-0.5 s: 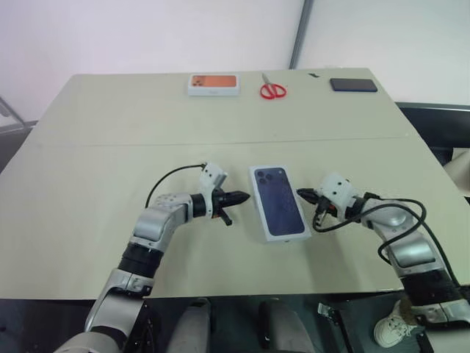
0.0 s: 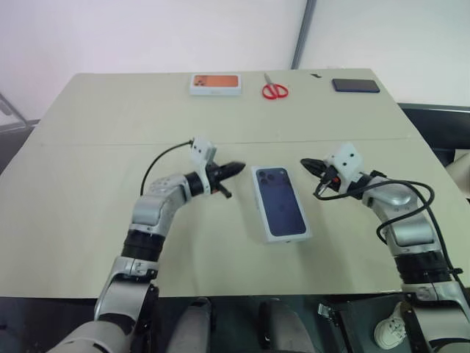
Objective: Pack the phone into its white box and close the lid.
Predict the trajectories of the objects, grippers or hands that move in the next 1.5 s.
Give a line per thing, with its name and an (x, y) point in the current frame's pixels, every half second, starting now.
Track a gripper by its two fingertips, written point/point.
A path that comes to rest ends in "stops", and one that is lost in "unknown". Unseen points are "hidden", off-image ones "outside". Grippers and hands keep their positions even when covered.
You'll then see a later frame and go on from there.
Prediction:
left gripper: (243, 163)/(246, 165) (260, 178)/(261, 181) (225, 172)/(234, 182) (183, 165)/(201, 184)
right gripper: (301, 160)/(300, 162) (276, 183)/(275, 185) (286, 180)/(279, 192) (297, 175)/(285, 201)

